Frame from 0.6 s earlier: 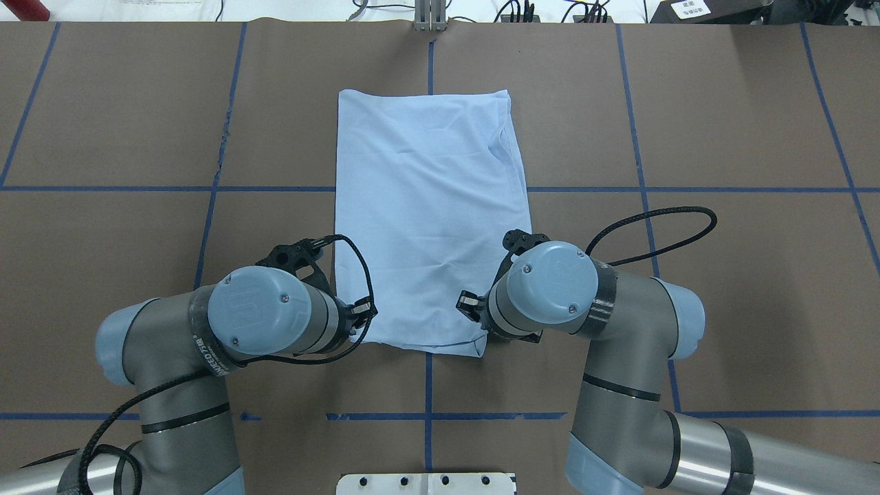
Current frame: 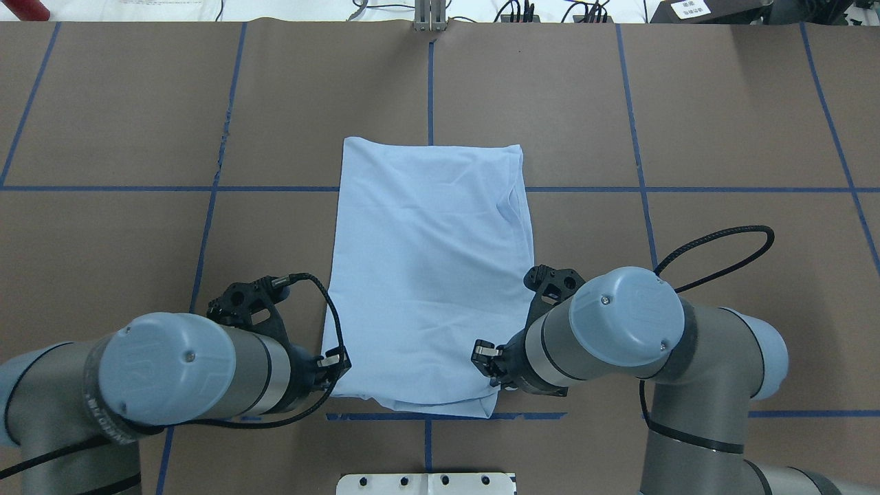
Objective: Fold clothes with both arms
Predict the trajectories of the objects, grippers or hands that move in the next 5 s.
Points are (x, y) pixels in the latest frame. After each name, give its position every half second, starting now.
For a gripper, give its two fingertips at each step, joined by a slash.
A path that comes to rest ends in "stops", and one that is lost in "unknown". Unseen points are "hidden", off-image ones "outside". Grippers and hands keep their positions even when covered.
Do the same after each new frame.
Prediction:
light blue garment: (429, 276) (430, 263) (431, 249) (432, 233) (433, 206) stops
robot's left gripper: (329, 376)/(331, 375) (349, 396)/(352, 395) (357, 292)/(359, 292) (358, 188)/(360, 187) (326, 128)/(342, 120) (307, 122)/(352, 104) (199, 93)/(248, 86) outside/(42, 87) outside outside outside
robot's right gripper: (493, 377)/(496, 378) (484, 370)/(487, 371) (486, 285)/(489, 286) (482, 203)/(485, 204) (490, 139)/(502, 146) (484, 108)/(525, 132) (548, 100)/(598, 110) (731, 100)/(784, 95) outside outside outside

